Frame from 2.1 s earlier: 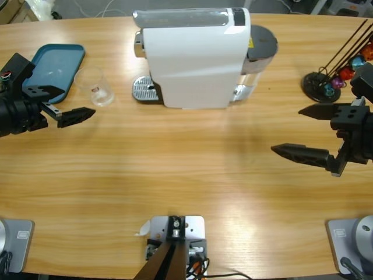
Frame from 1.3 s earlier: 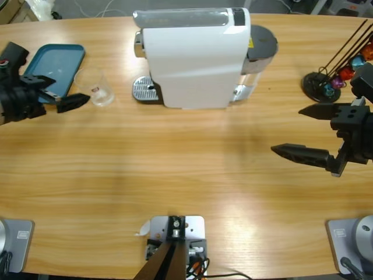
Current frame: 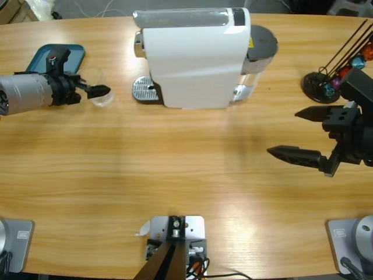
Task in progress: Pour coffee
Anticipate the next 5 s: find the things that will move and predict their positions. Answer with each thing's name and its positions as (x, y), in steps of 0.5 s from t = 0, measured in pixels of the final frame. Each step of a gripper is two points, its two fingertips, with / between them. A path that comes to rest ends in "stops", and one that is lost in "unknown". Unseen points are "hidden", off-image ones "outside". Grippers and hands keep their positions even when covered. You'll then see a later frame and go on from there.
clear glass cup: (95, 87) (98, 89) (112, 85) (127, 80) (139, 77) (138, 77) (122, 84) (99, 96) (97, 98) (95, 99) (94, 100)
robot's left gripper: (83, 83)/(98, 88) (86, 83)/(101, 90) (103, 60)/(117, 72) (120, 65)/(132, 76) (124, 63)/(144, 83) (129, 69)/(137, 77) (123, 71)/(129, 77) (78, 91)/(104, 108) (44, 75)/(74, 92) outside (104, 10)/outside

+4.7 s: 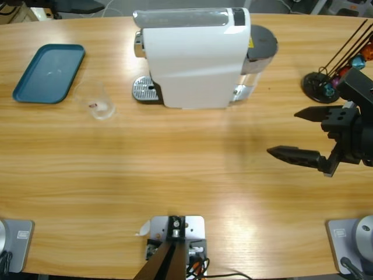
silver coffee machine lever: (181, 18) (181, 18) (181, 18) (181, 17) (202, 10) (221, 2) stops
robot's left gripper: outside (109, 16)/outside (123, 1)/(123, 1) (125, 9)/(125, 9) outside outside outside outside outside stops
robot's right gripper: (282, 150)/(307, 114) (282, 150)/(307, 114) (282, 149)/(307, 115) (283, 148)/(306, 116) (283, 148)/(306, 116) (284, 145)/(307, 115) outside outside outside outside outside

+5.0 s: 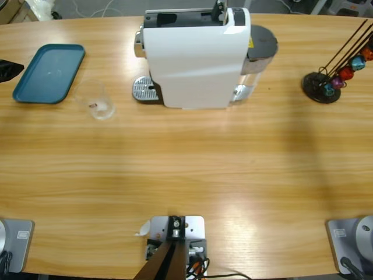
red coffee capsule: (372, 39) (372, 39) (372, 40) hidden hidden (219, 13) (141, 19) (138, 8) (148, 3) (156, 8) (159, 13)
robot's left gripper: outside/(2, 66) outside/(2, 66) outside/(3, 67) outside/(6, 69) outside/(23, 80) (10, 70)/(39, 89) (12, 71)/(41, 91) (13, 71)/(42, 92) stops
robot's right gripper: outside outside outside outside outside outside (162, 12)/(162, 12) (150, 5)/(150, 5) outside (169, 3)/(169, 3) (172, 20)/(176, 3)

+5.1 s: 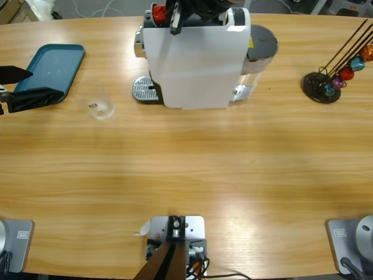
silver coffee machine lever: hidden hidden (221, 2) (221, 2) (221, 2) (221, 2) (218, 2) (208, 2) (202, 2) hidden hidden
robot's left gripper: (15, 72)/(44, 93) (16, 73)/(44, 94) (17, 73)/(46, 96) (17, 75)/(39, 92) (14, 74)/(36, 91) (16, 75)/(38, 92) (21, 78)/(43, 95) (24, 79)/(45, 96) stops
robot's right gripper: (170, 25)/outside (171, 23)/outside outside outside outside outside outside outside outside outside (154, 3)/(154, 3)

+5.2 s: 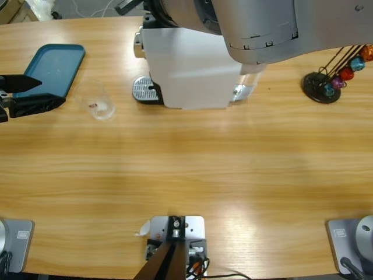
clear glass cup: (94, 100) (94, 100) (94, 100) (94, 100) (94, 100) (94, 100) (94, 100) (98, 99) (99, 99) (106, 92) (112, 85)
robot's left gripper: (25, 81)/(46, 99) (25, 82)/(46, 100) (25, 83)/(46, 101) (26, 85)/(47, 103) (26, 87)/(48, 107) (22, 84)/(46, 103) (35, 87)/(59, 103) (67, 95)/(91, 109) (75, 87)/(103, 101) (97, 91)/(97, 91) (100, 81)/(100, 81)
robot's right gripper: (152, 5)/(152, 5) (153, 11)/(153, 11) (149, 19)/(149, 19) (149, 29)/(149, 29) (155, 22)/(155, 22) (259, 77)/(291, 29) (307, 139)/(336, 99) (306, 143)/(333, 102) (305, 146)/(331, 104) (305, 146)/(330, 105) (304, 143)/(330, 102)

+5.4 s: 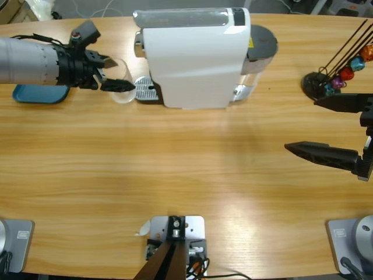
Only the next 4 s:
clear glass cup: (118, 80) (123, 75) (133, 75) (135, 76) (134, 75) (133, 75) (134, 75) (137, 76) (139, 76)
robot's left gripper: (116, 71)/(116, 71) (121, 62)/(121, 62) (133, 69)/(133, 69) (129, 56)/(144, 80) (110, 43)/(127, 68) (60, 53)/(80, 73) (75, 60)/(96, 67) (93, 68)/(113, 75) (86, 69)/(108, 77)
robot's right gripper: (304, 143)/(330, 102) (304, 144)/(330, 102) (304, 142)/(331, 102) (304, 142)/(329, 103) (298, 144)/(322, 104) (294, 145)/(318, 106) stops

